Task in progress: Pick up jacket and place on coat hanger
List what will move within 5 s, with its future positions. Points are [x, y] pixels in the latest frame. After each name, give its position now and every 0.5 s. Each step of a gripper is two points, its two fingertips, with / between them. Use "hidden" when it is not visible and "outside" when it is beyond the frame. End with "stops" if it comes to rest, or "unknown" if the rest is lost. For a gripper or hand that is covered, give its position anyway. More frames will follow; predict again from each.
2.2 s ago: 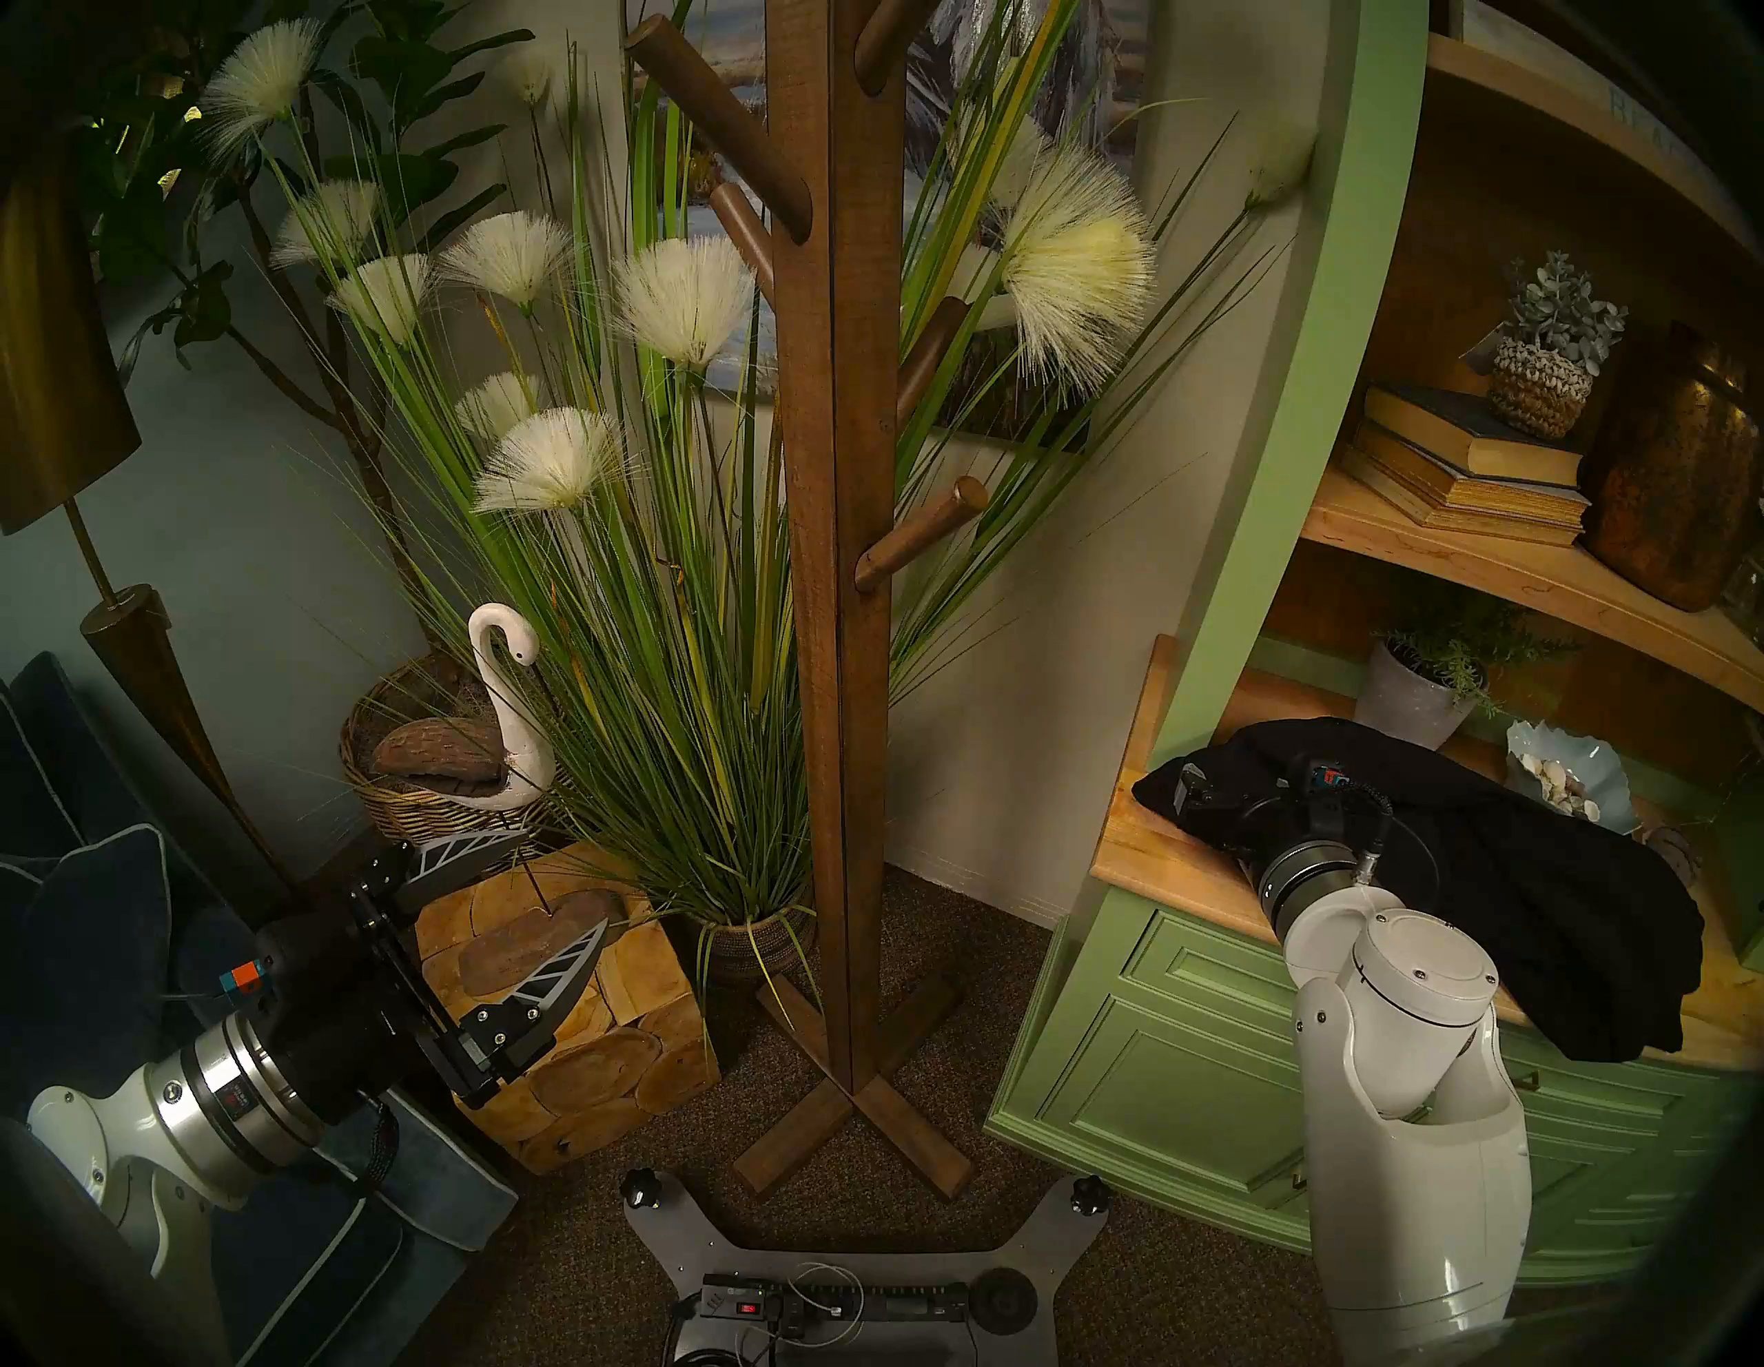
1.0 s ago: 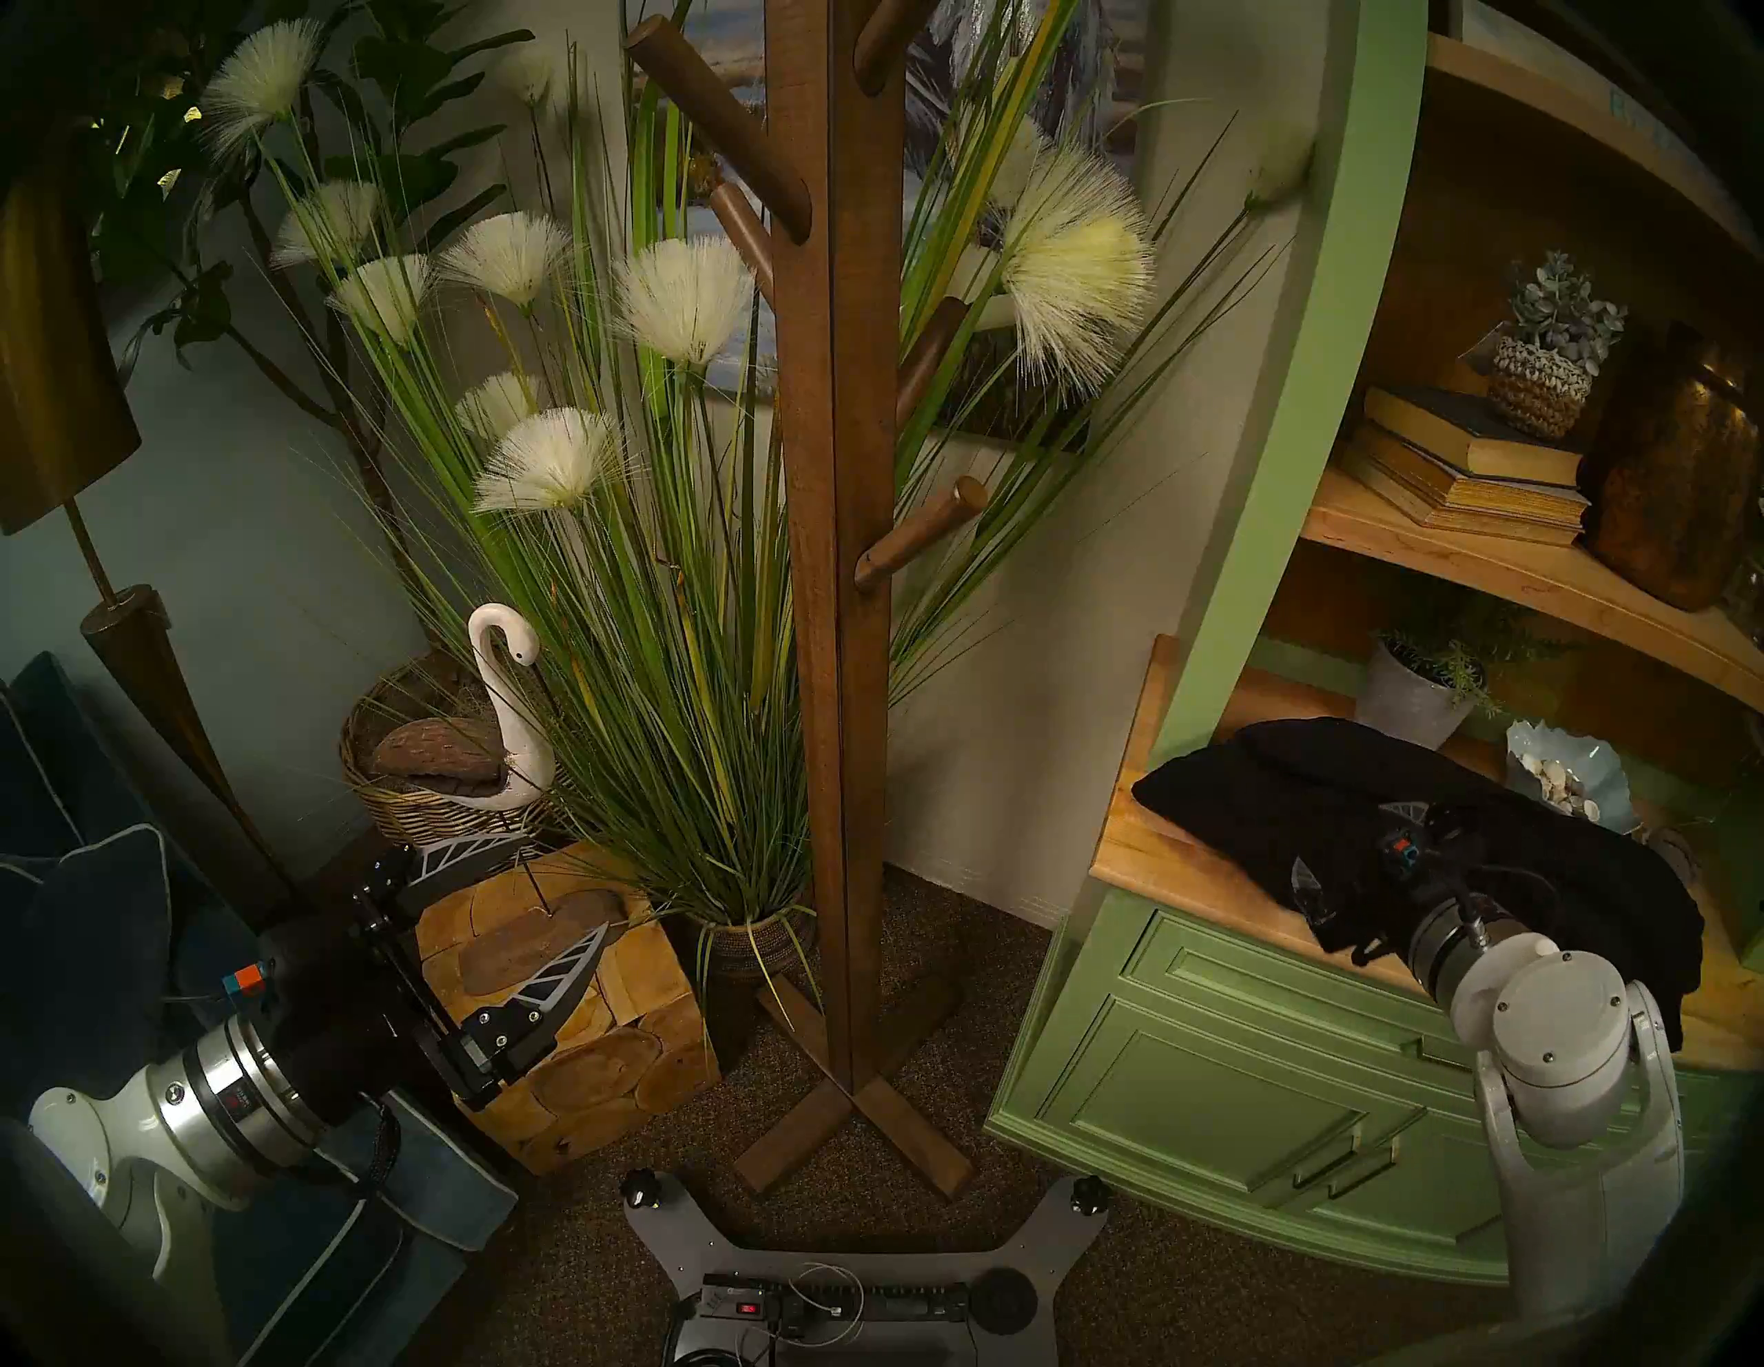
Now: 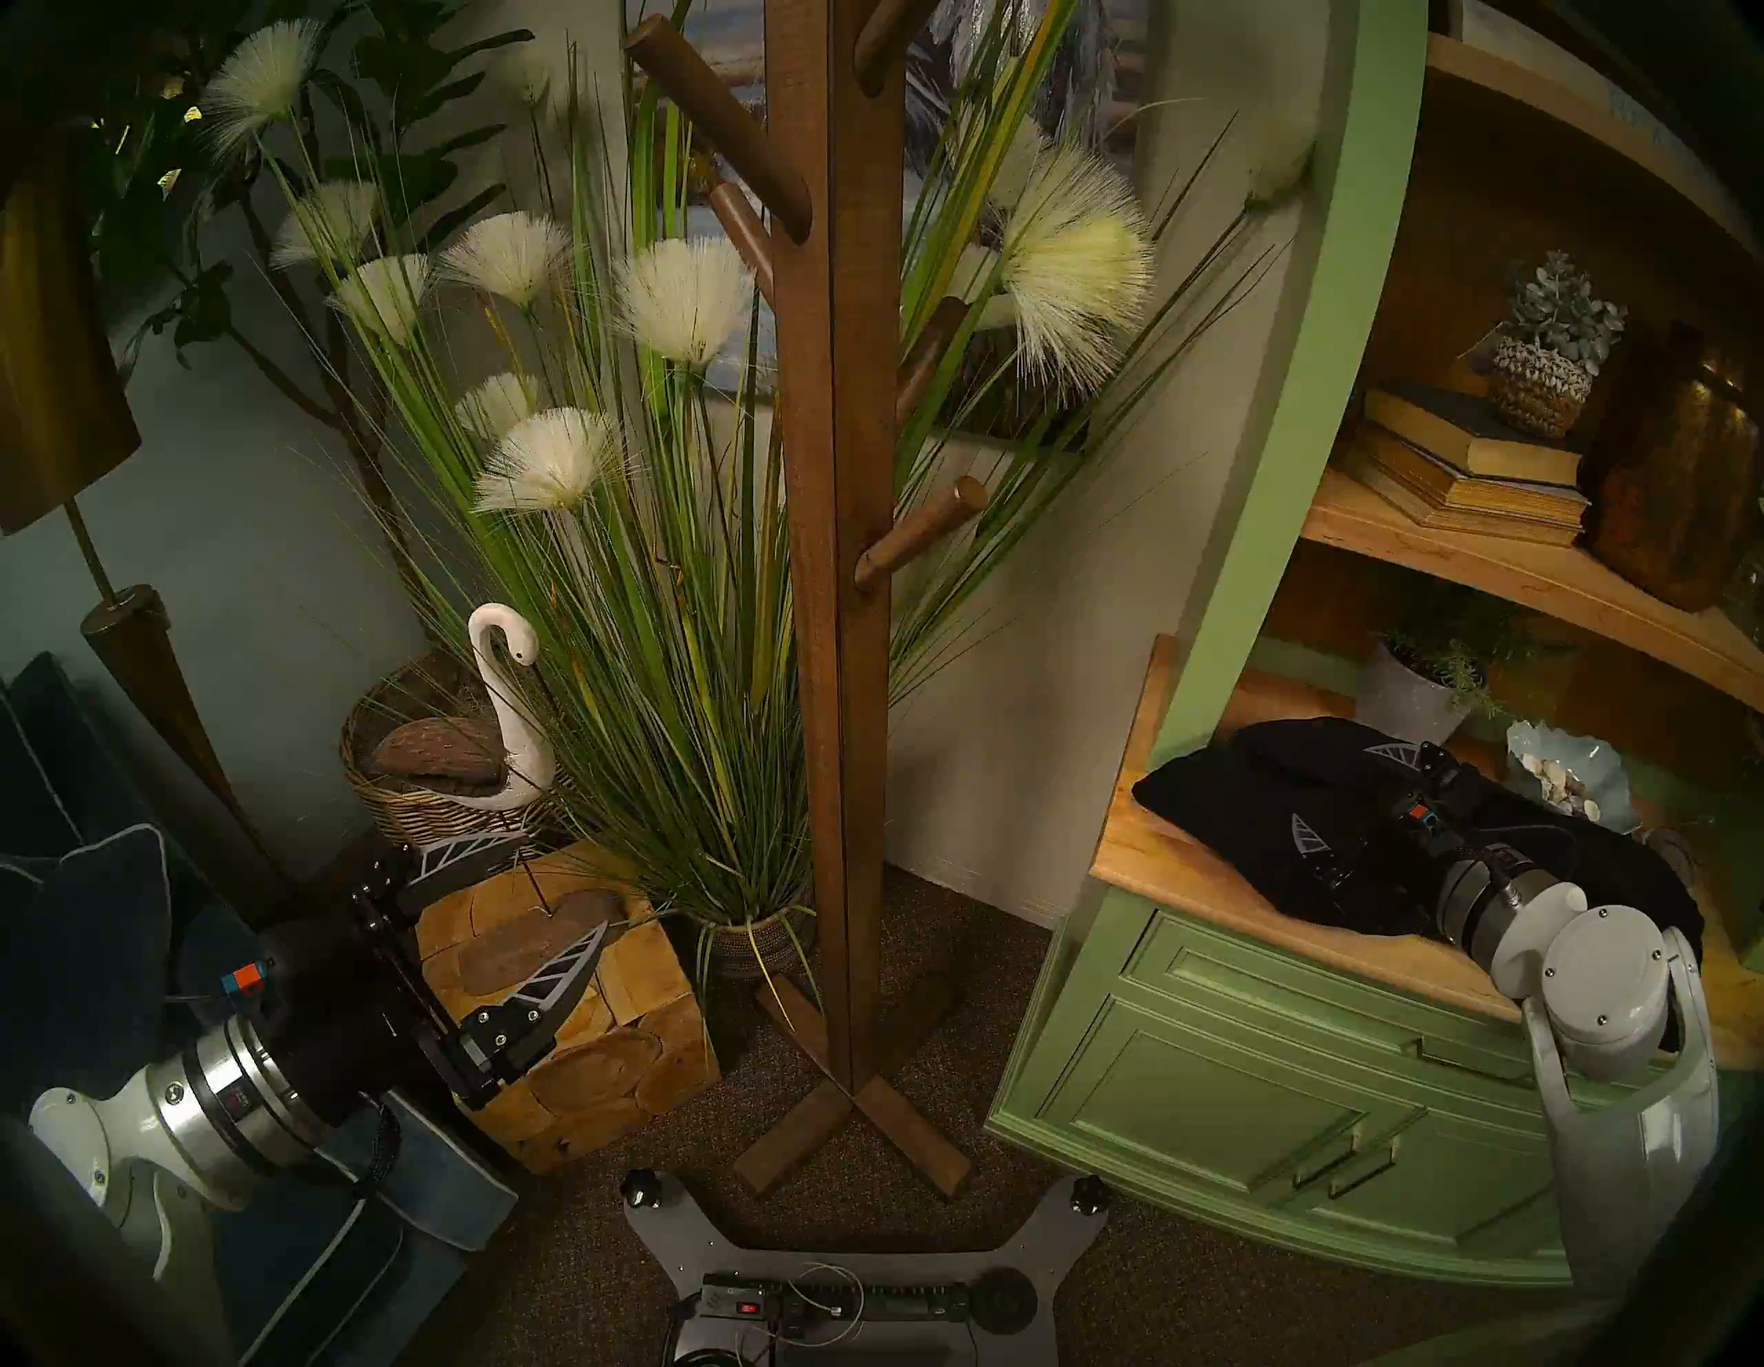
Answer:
black jacket: [1439, 860] [1439, 860] [1439, 860] [1439, 859] [1431, 855] [1375, 867] [1319, 897] [1325, 905] [1285, 852] [1204, 748] [1200, 757]
robot's right gripper: [1400, 777]/[1329, 840] [1396, 783]/[1331, 841] [1363, 783]/[1304, 840] [1341, 787]/[1291, 844] [1307, 836]/[1305, 838] [1192, 854]/[1190, 856] [1136, 897]/[1135, 899] [1229, 804]/[1227, 806] [1341, 659]/[1338, 660] [1399, 530]/[1396, 531] [1310, 519]/[1307, 521]

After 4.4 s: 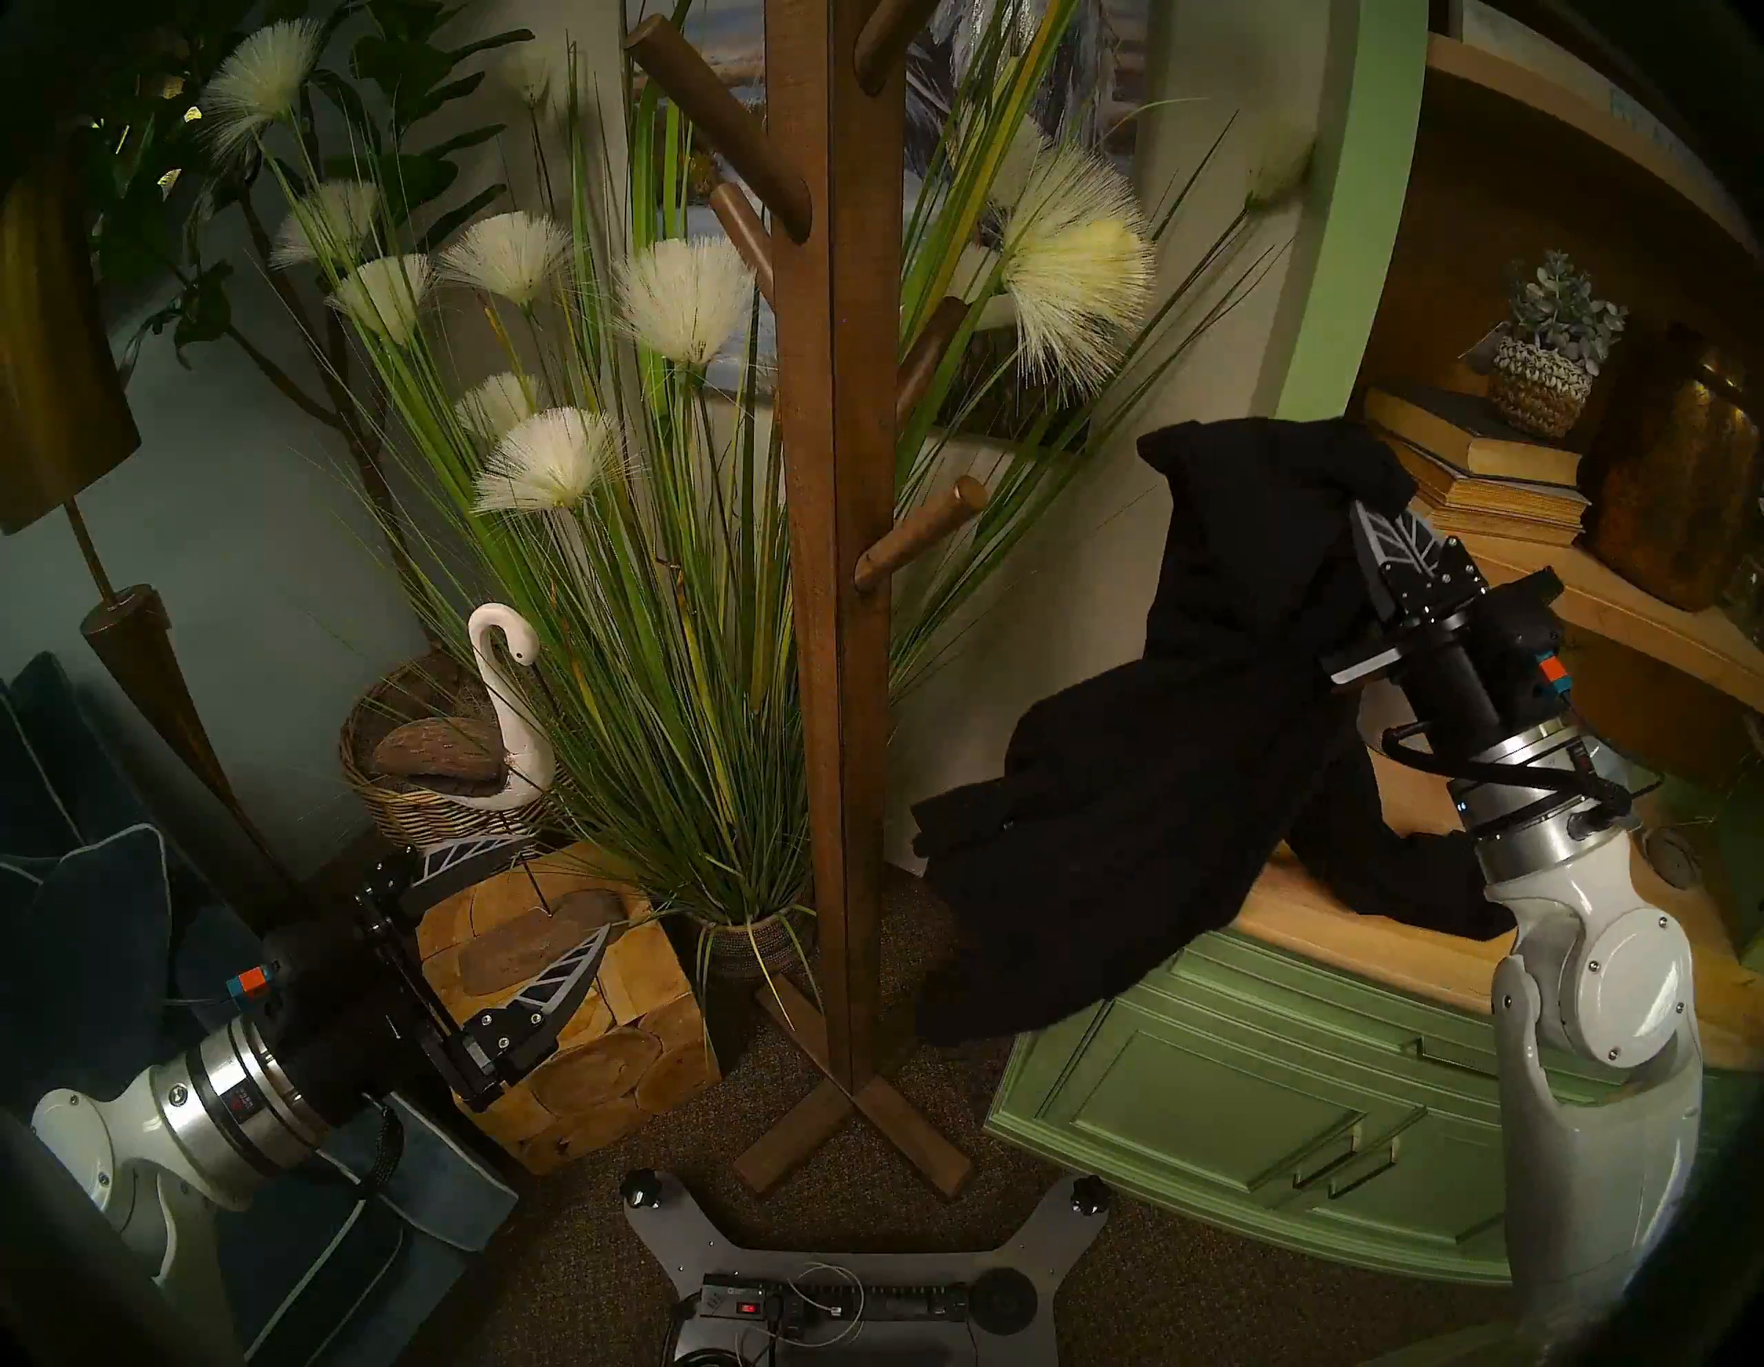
black jacket: [1202, 744] [1213, 761] [1148, 741] [1082, 721] [1079, 687] [1092, 650] [1108, 631] [1058, 675] [1047, 689] [1138, 664] [1134, 704]
robot's right gripper: [1400, 549]/[1396, 550] [1338, 515]/[1335, 517] [1256, 494]/[1253, 496] [1212, 489]/[1210, 491] [1196, 464]/[1193, 466] [1257, 375]/[1253, 377] [1270, 329]/[1267, 330] [1181, 382]/[1179, 383] [1206, 428]/[1204, 428] [1349, 382]/[1347, 382] [1352, 457]/[1351, 457]

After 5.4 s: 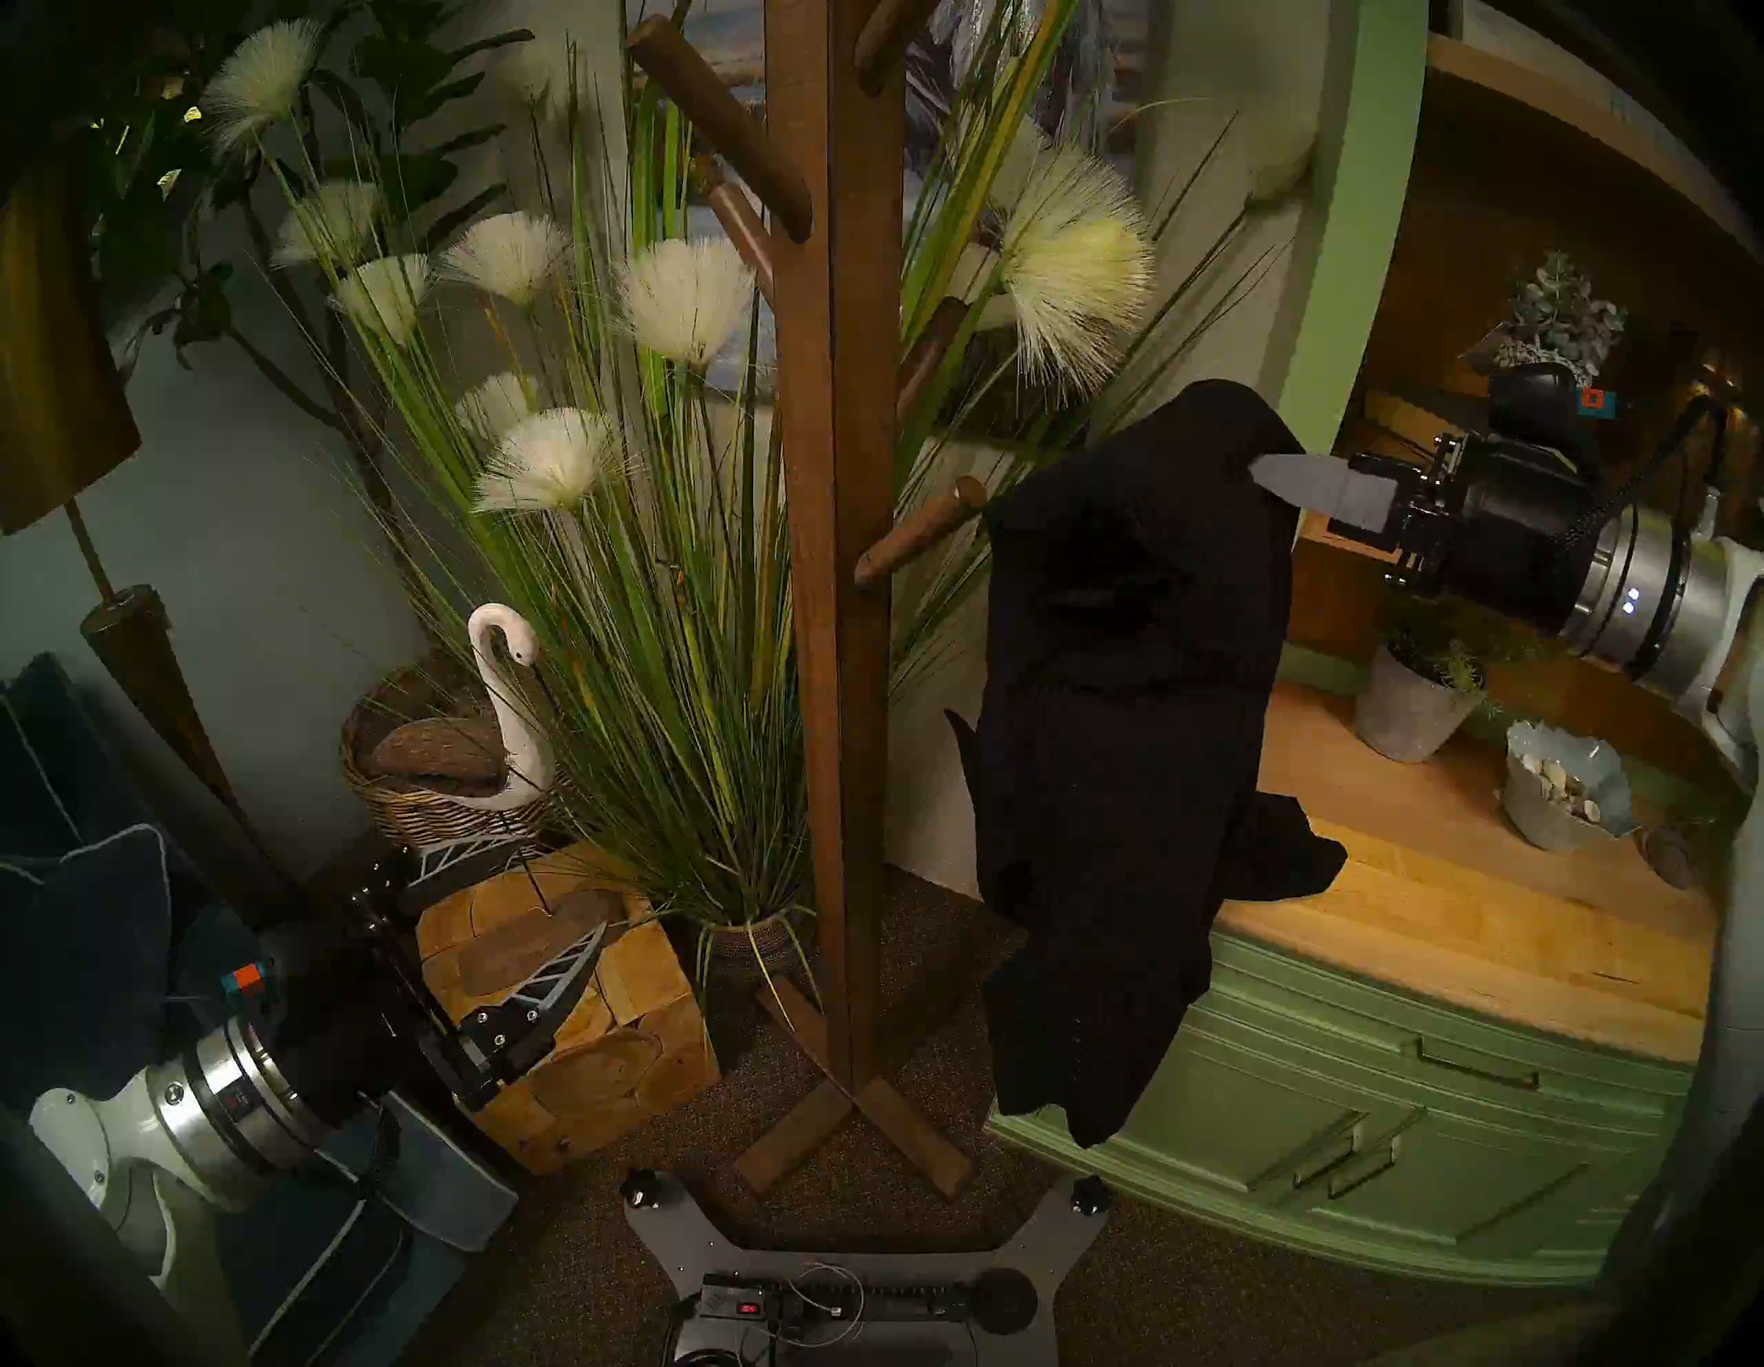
black jacket: [1130, 736] [1133, 721] [1106, 735] [1068, 739] [1088, 713] [1096, 671] [1100, 663] [1086, 694] [1056, 708] [1081, 749] [1031, 776]
robot's right gripper: [1323, 484]/[1322, 484] [1364, 438]/[1363, 438] [1253, 473]/[1252, 473] [1233, 458]/[1232, 458] [1247, 427]/[1246, 427] [1281, 358]/[1280, 357] [1296, 339]/[1295, 339] [1232, 407]/[1231, 407] [1194, 442]/[1193, 442] [1251, 494]/[1250, 493] [1187, 511]/[1185, 511]

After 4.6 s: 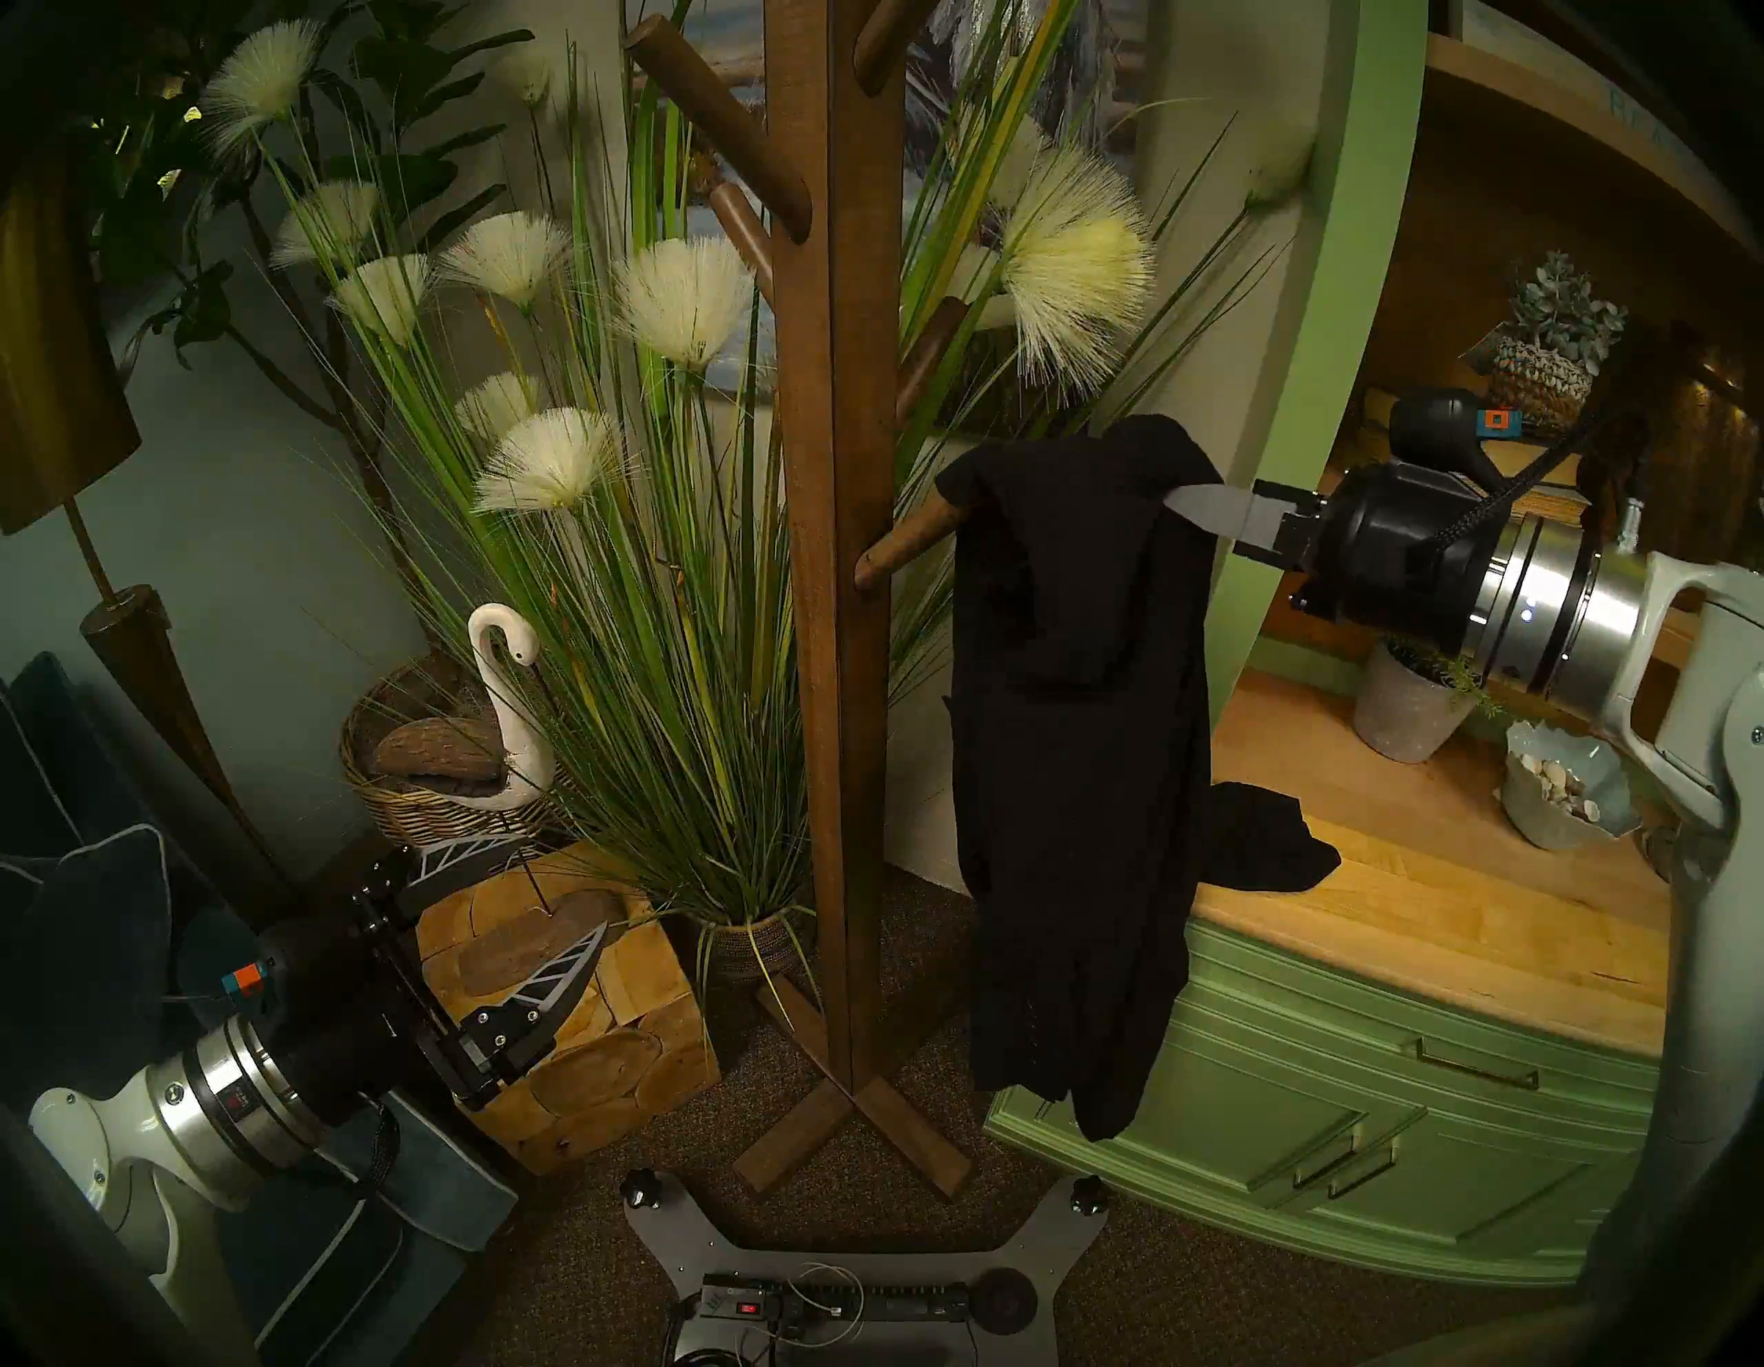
black jacket: [1089, 758] [1017, 780] [978, 772] [955, 762] [932, 753] [926, 730] [923, 728] [910, 767] [901, 781] stops
robot's right gripper: [1242, 510]/[1240, 510] [1162, 520]/[1160, 520] [1146, 481]/[1144, 482] [1099, 432]/[1098, 432] [1015, 443]/[1013, 443] [968, 434]/[965, 434] [982, 418]/[951, 418] [1072, 402]/[971, 393] [1095, 431]/[999, 421] [1152, 476]/[1049, 467] [1225, 527]/[1124, 517]

